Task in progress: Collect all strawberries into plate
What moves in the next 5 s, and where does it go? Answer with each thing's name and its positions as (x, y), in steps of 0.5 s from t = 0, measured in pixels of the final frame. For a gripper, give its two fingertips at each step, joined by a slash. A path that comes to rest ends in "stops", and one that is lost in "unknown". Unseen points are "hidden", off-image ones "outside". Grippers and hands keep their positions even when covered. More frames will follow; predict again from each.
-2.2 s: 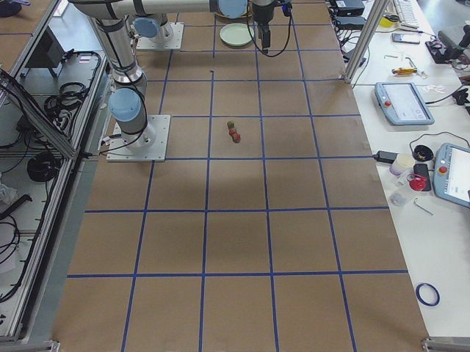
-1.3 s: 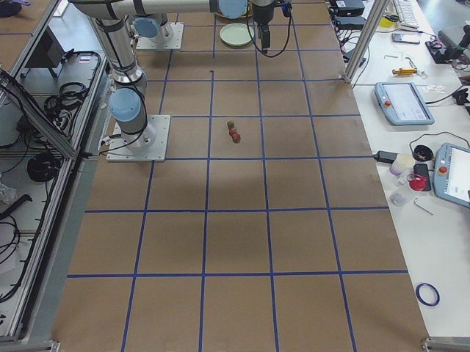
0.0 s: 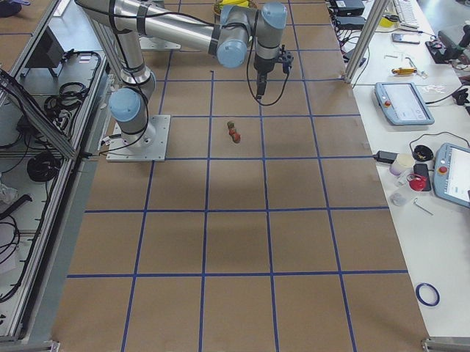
red strawberry: (236, 138) (236, 138) (236, 138) (236, 138) (236, 138) (236, 138) (241, 118) (245, 97) (242, 87) (238, 80) (233, 73)
robot's right gripper: (258, 86)/(257, 101) (253, 113)/(244, 127) (248, 130)/(232, 139) (247, 133)/(230, 140) (244, 134)/(227, 142) (241, 137)/(233, 140) (251, 135)/(244, 138) (254, 100)/(250, 105) (237, 77)/(236, 83) (232, 72)/(232, 78) (234, 66)/(234, 77)

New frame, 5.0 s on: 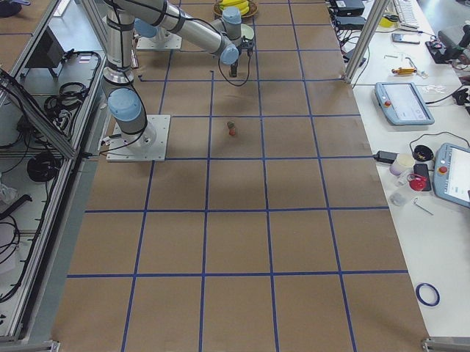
red strawberry: (233, 132) (233, 132) (233, 132) (233, 132) (233, 132) (233, 132) (233, 132) (234, 132) (235, 132) (237, 112) (239, 90)
robot's right gripper: (234, 66)/(234, 77) (243, 83)/(241, 94) (241, 110)/(242, 123) (238, 122)/(234, 136) (243, 126)/(227, 133) (245, 125)/(228, 130) (244, 127)/(228, 132) (242, 129)/(228, 133) (238, 132)/(232, 134) (250, 116)/(245, 118) (247, 80)/(244, 84)

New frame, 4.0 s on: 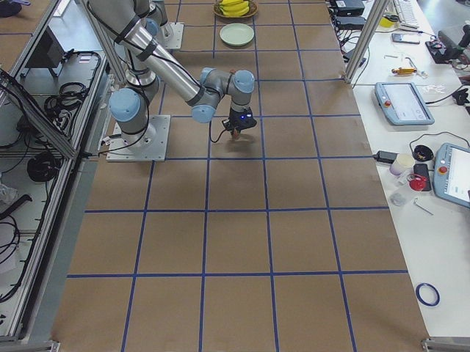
red strawberry: (235, 132) (237, 110) (239, 88) (241, 66) (240, 65) (239, 65) (237, 65) hidden hidden hidden hidden
robot's right gripper: (238, 132)/(232, 134) (251, 113)/(246, 115) (246, 79)/(244, 83) (242, 63)/(241, 68) (239, 61)/(238, 66) (242, 56)/(240, 70) (253, 88)/(246, 98) (244, 115)/(233, 122) (239, 119)/(228, 127) (236, 120)/(225, 128) (235, 122)/(226, 129)

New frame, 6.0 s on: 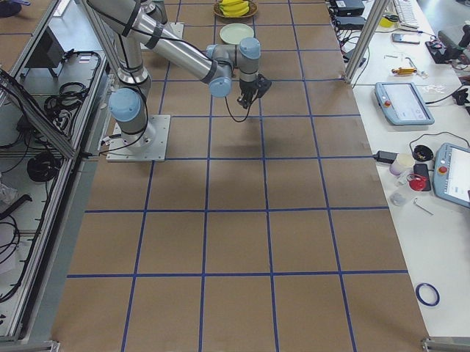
strawberry with green top: (244, 103) hidden hidden hidden hidden hidden hidden (228, 60) stops
robot's right gripper: (250, 101)/(246, 105) (242, 65)/(240, 71) (230, 51)/(228, 56) (225, 56)/(223, 61) (226, 53)/(222, 66) (235, 61)/(231, 74) (239, 67)/(239, 80) (245, 56)/(244, 69) (250, 52)/(250, 65) (251, 42)/(252, 57) (246, 39)/(248, 54)

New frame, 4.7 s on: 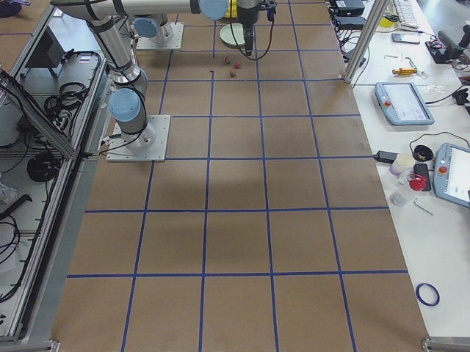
strawberry with green top: (228, 60) (228, 60) (228, 60) (228, 60) (228, 60) (228, 60) (228, 60) (228, 60) (229, 58) (229, 50) (230, 42)
robot's left gripper: outside/(243, 2) outside/(243, 3) outside/(243, 3) (241, 8)/(243, 17) (240, 35)/(241, 45) (231, 51)/(231, 60) (227, 56)/(227, 65) (227, 58)/(226, 65) (228, 58)/(228, 62) (232, 38)/(231, 42) (230, 32)/(229, 35)
robot's right gripper: (247, 40)/(248, 55) (252, 37)/(254, 52) (256, 34)/(259, 49) (254, 36)/(257, 50) (249, 41)/(251, 55) stops

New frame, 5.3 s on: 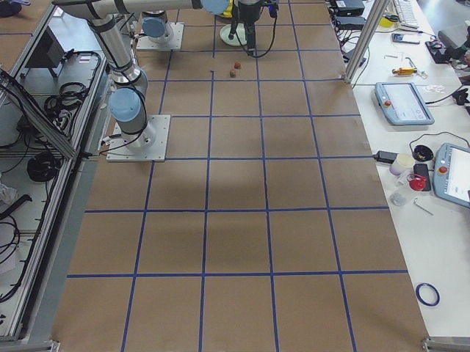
red strawberry: (237, 65) (237, 65) (238, 65) (238, 65) (239, 65) (238, 56) (238, 46) (237, 39) (237, 40) hidden hidden
robot's left gripper: (229, 34)/(228, 38) (236, 35)/(236, 45) (237, 51)/(240, 60) (235, 60)/(238, 69) (234, 64)/(235, 68) (239, 54)/(239, 58) (236, 37)/(237, 41) (233, 36)/(233, 43) (237, 42)/(239, 52) (236, 56)/(239, 67) (232, 65)/(235, 75)

